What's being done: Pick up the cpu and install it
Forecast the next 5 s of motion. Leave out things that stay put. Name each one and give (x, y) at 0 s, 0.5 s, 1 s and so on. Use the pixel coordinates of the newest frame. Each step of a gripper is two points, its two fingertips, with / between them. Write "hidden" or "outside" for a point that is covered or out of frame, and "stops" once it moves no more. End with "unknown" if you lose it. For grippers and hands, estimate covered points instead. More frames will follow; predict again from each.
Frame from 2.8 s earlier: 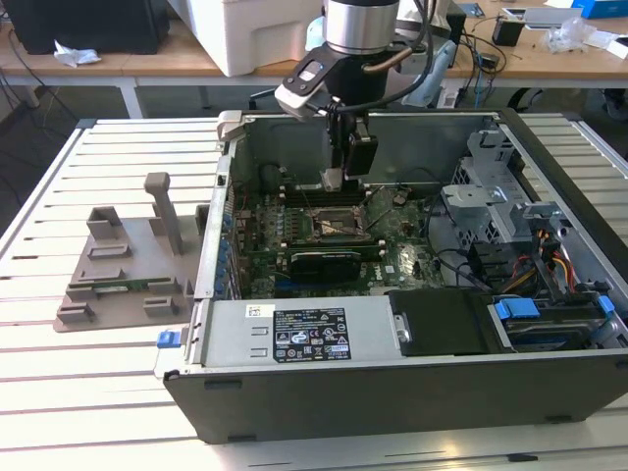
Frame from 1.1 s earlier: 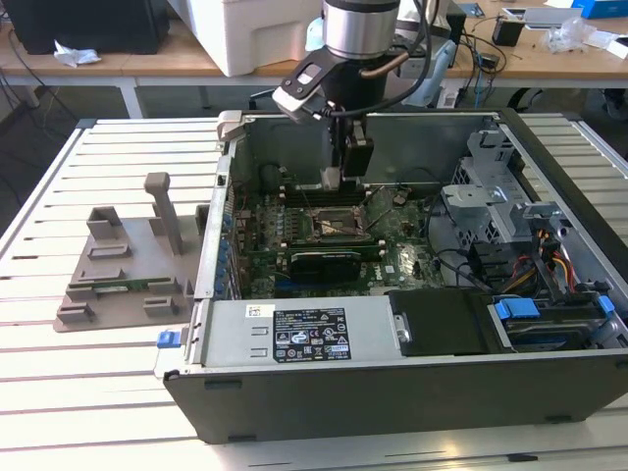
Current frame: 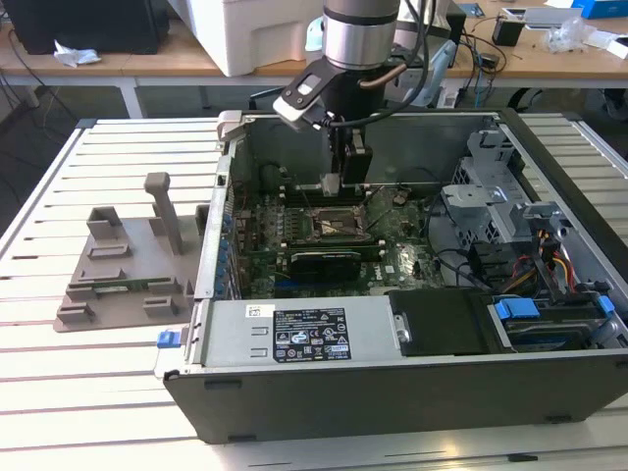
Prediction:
square silver CPU: (333, 184) (333, 186) (332, 187) (332, 187) (332, 189) (331, 195) (331, 196) (331, 197) (331, 201) (331, 205) (331, 209)
gripper: (344, 198)/(338, 177) (344, 199)/(338, 178) (344, 202)/(338, 181) (343, 200)/(337, 180) (342, 202)/(336, 182) (341, 208)/(336, 189) (341, 209)/(336, 190) (341, 209)/(335, 190) (341, 211)/(335, 192) (340, 216)/(335, 198) (340, 223)/(336, 204)

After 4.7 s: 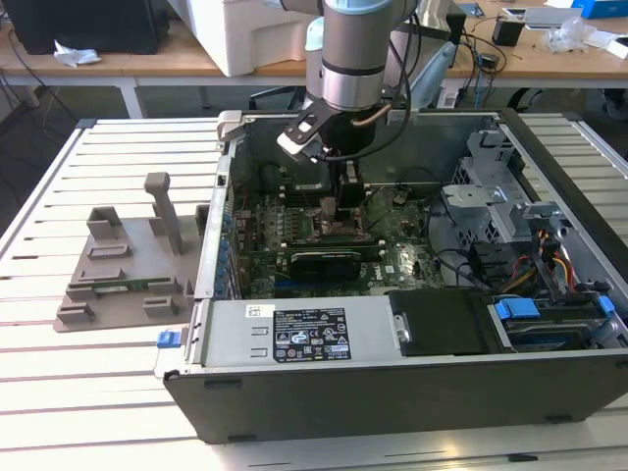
square silver CPU: (331, 207) (331, 210) (332, 214) (333, 217) (334, 221) stops
gripper: (340, 219)/(336, 200) (340, 225)/(336, 206) (340, 231)/(335, 212) (339, 232)/(336, 213) (339, 234)/(336, 215) (340, 234)/(336, 215) (340, 235)/(336, 213) (341, 223)/(337, 202) (341, 208)/(339, 197) (341, 188)/(341, 188) (343, 175)/(342, 175)

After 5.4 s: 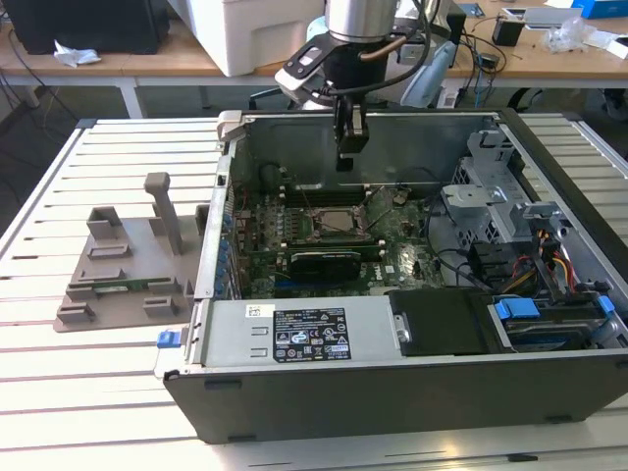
gripper: (343, 170)/(343, 170) (343, 170)/(343, 170) (343, 170)/(343, 170) (348, 170)/(348, 170) (360, 169)/(360, 169) (369, 169)/(369, 169) (373, 169)/(373, 169) (380, 169)/(380, 169) (385, 169)/(385, 169) (389, 170)/(388, 170) (390, 171)/(390, 171)

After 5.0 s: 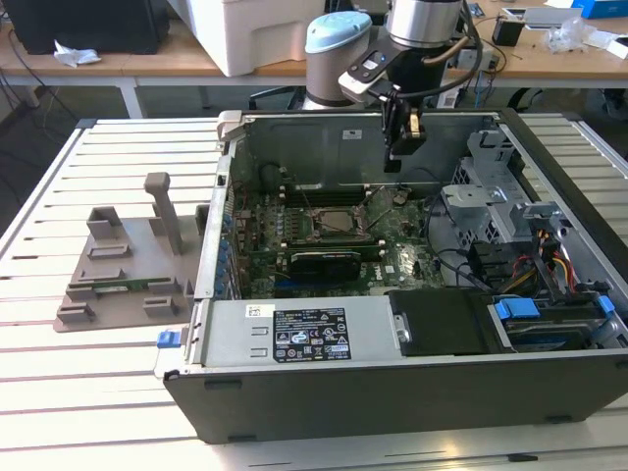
gripper: (390, 171)/(390, 171) (390, 173)/(390, 173) (390, 176)/(390, 175) (389, 178)/(389, 178) (389, 181)/(389, 181) (390, 184)/(390, 184) (400, 185)/(400, 184) (401, 190)/(401, 190) (399, 195)/(399, 195) (386, 197)/(386, 196) (382, 197)/(382, 197)

